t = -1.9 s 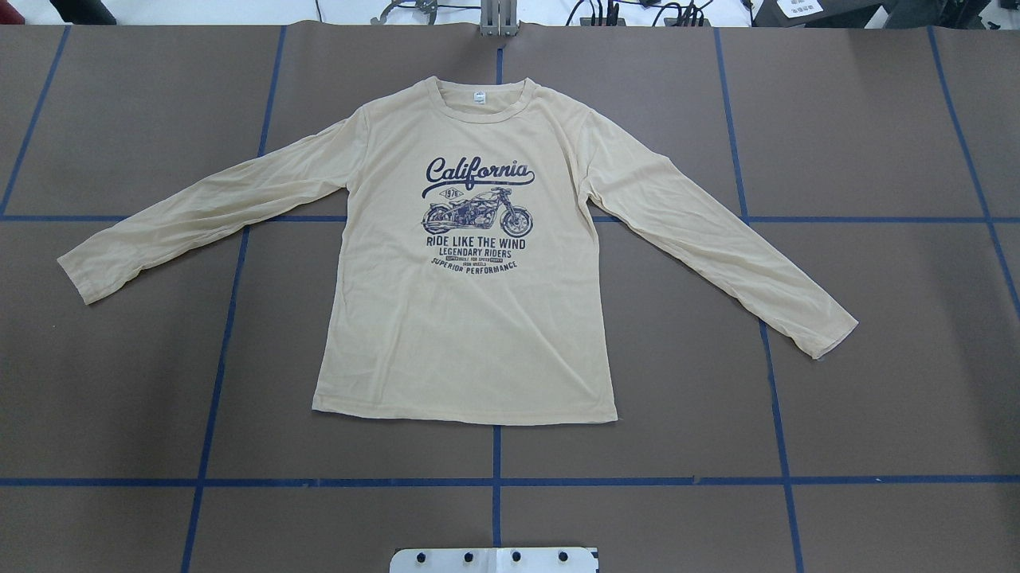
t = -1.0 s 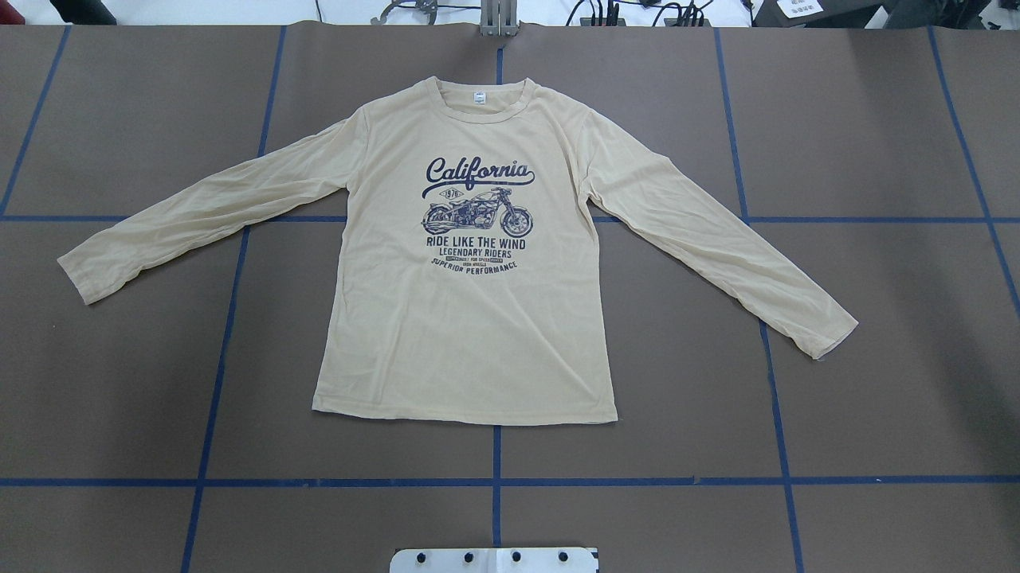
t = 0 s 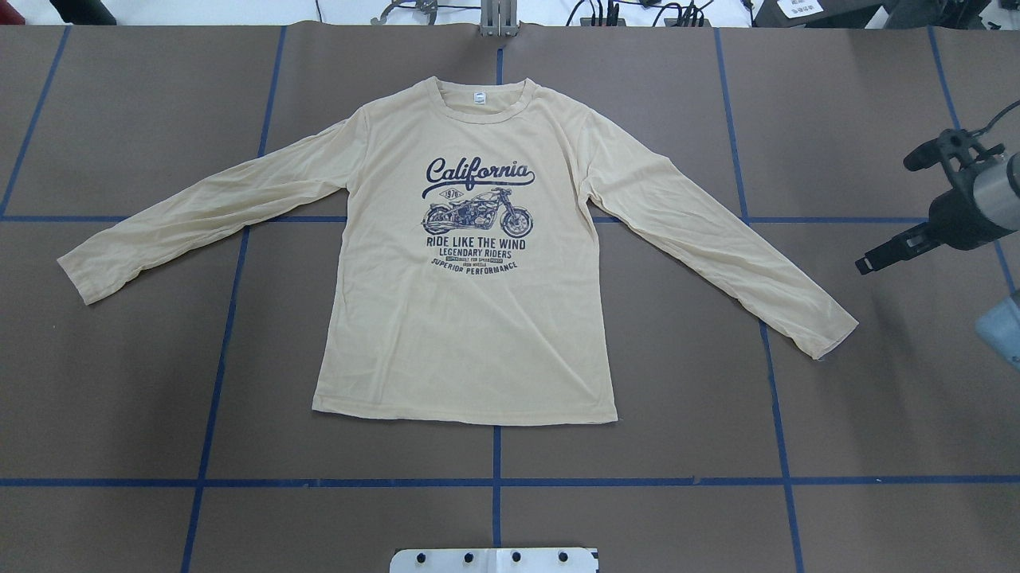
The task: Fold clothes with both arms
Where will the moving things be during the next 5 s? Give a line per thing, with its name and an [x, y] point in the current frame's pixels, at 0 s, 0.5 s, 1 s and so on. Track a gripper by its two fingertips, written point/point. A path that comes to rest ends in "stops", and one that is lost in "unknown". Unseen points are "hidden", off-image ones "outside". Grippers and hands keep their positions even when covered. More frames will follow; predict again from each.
cream long-sleeve printed shirt: [469, 247] [469, 247] [469, 247] [469, 247] [469, 247] [469, 247] [469, 247] [468, 247] [459, 246] [444, 246] [438, 247]
robot's right gripper: [863, 266]/[907, 247] [819, 305]/[862, 287] [826, 323]/[867, 305] [824, 330]/[860, 315] [831, 329]/[846, 322] [836, 328]/[839, 327] [846, 333]/[846, 333] [808, 319]/[808, 319] [693, 249]/[694, 249] [529, 119]/[530, 120] [391, 51]/[392, 51]

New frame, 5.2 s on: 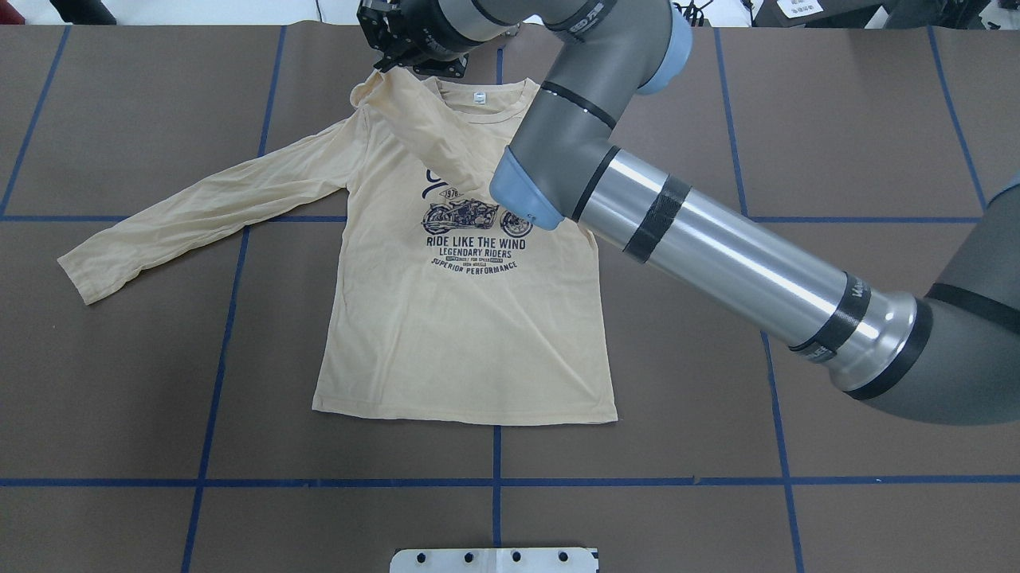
robot's left gripper: outside outside outside outside outside outside outside/[30, 189] [19, 242]/[79, 233] [26, 251]/[78, 246] [28, 257]/[79, 252] [41, 261]/[86, 257]
robot's right gripper: [380, 64]/[381, 65] [365, 108]/[366, 109] [351, 113]/[354, 114] [327, 91]/[346, 100] [325, 83]/[384, 113] [412, 125]/[475, 149] [553, 177]/[618, 186] [649, 204]/[718, 199] [667, 212]/[736, 205] stops

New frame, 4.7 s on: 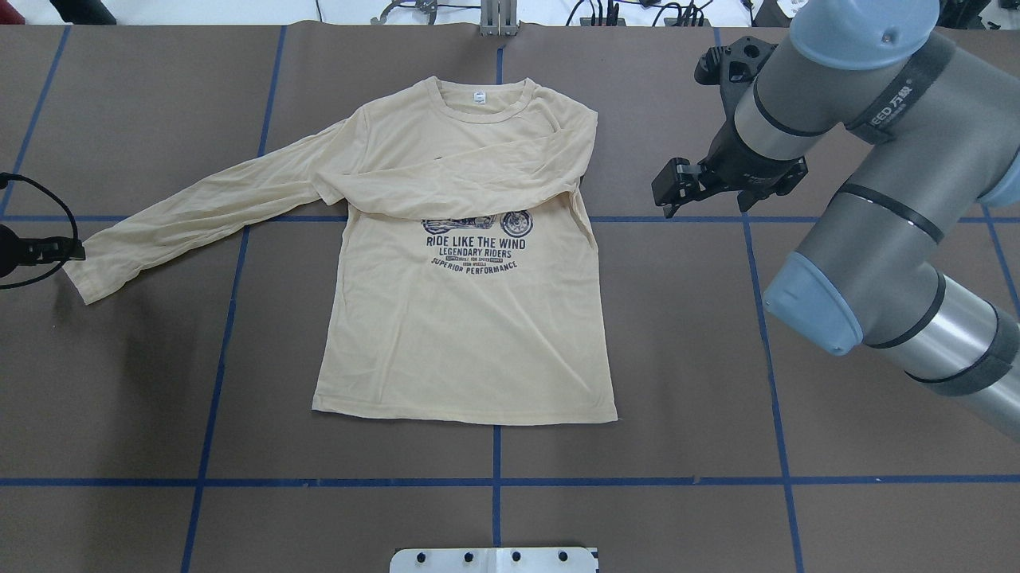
cream long-sleeve printed shirt: [437, 250] [437, 250] [437, 250] [437, 250] [437, 250] [437, 250] [439, 250] [442, 250] [451, 250] [463, 254] [466, 256]
robot's left gripper: [35, 259]/[82, 255] [44, 264]/[89, 260] [44, 265]/[88, 262] [45, 266]/[88, 262] [61, 263]/[82, 261] [79, 257]/[81, 257] [121, 256]/[122, 256] [175, 176]/[176, 176] [256, 98]/[257, 97] [401, 68]/[402, 67] [492, 137]/[493, 136]
robot's right gripper: [668, 213]/[736, 206] [667, 212]/[736, 206] [666, 212]/[735, 206] [666, 211]/[734, 205] [666, 211]/[735, 205] [668, 212]/[737, 206] [689, 225]/[758, 219] [727, 249]/[796, 242] [758, 264]/[825, 252] stops

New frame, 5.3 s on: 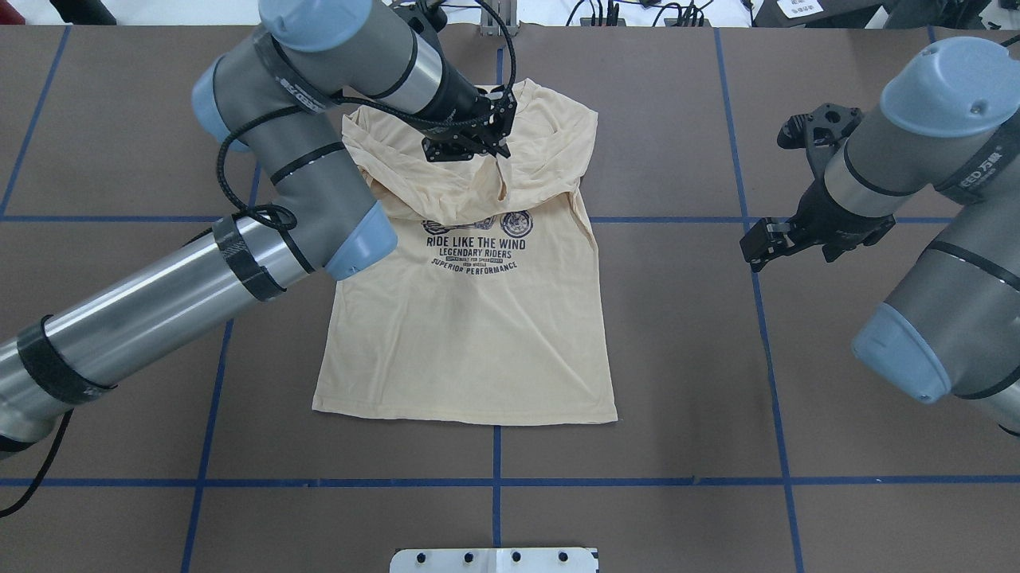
robot's left gripper: [504, 154]/[505, 154] [532, 213]/[533, 213] [548, 237]/[550, 237] [538, 243]/[567, 230] [512, 247]/[566, 222] [427, 272]/[483, 247] [365, 283]/[424, 259] [354, 285]/[413, 262] [351, 289]/[411, 266] stops
robot's right gripper: [755, 266]/[822, 256] [749, 264]/[816, 254] [748, 263]/[814, 254] [740, 264]/[806, 255] [724, 265]/[788, 257] [651, 296]/[713, 298] [588, 390]/[650, 390] [582, 408]/[643, 407] [588, 404]/[648, 403] [579, 403]/[637, 402] [580, 409]/[635, 408]

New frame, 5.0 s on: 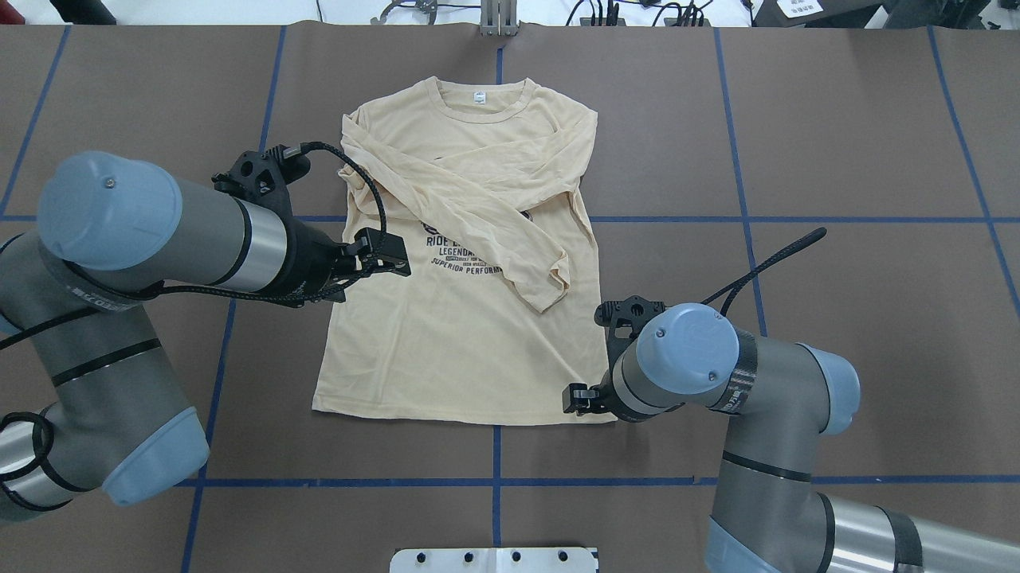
robot's left gripper: [346, 291]/[406, 268] [346, 292]/[406, 268] [346, 292]/[406, 268] [346, 292]/[406, 268] [346, 292]/[405, 268] [344, 294]/[404, 270] [320, 353]/[380, 334] [310, 401]/[370, 386] [302, 398]/[359, 384] [301, 399]/[353, 386] [304, 400]/[352, 388]
robot's right gripper: [581, 409]/[635, 408] [582, 415]/[636, 415] [584, 419]/[635, 419] [592, 423]/[625, 423] [602, 423]/[607, 423] [603, 411]/[604, 411] [591, 390]/[591, 390] [590, 376]/[591, 376] [591, 372]/[592, 372] stops

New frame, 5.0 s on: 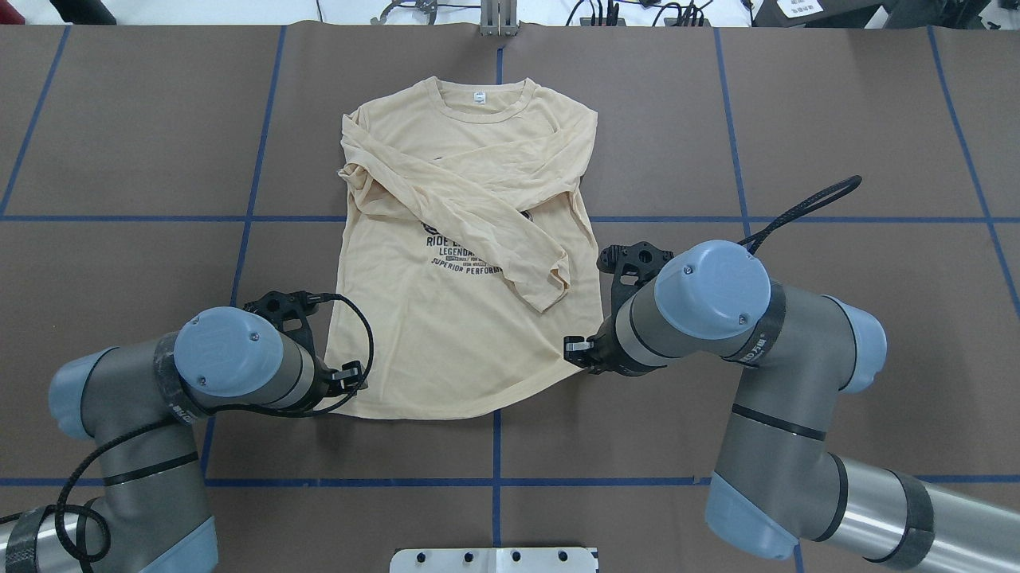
cream long-sleeve printed shirt: [465, 250] [466, 250] [467, 250] [473, 252] [477, 262] [476, 301] [473, 305] [467, 244] [458, 223] stops
robot's left gripper: [304, 400]/[352, 388] [311, 400]/[349, 391] [334, 395]/[335, 394] [349, 392]/[351, 392] [357, 406]/[359, 405] [327, 458]/[329, 457] [325, 450]/[327, 449] [286, 270]/[288, 270] [280, 181]/[282, 181] [296, 173]/[298, 173] [315, 169]/[317, 168]
robot's right gripper: [592, 367]/[593, 367] [593, 367]/[593, 367] [595, 363]/[595, 363] [605, 356]/[606, 356] [643, 392]/[644, 392] [641, 449]/[642, 449] [644, 396]/[644, 396] [632, 275]/[633, 275] [610, 187]/[611, 187] [591, 141]/[591, 141] [595, 147]/[595, 147]

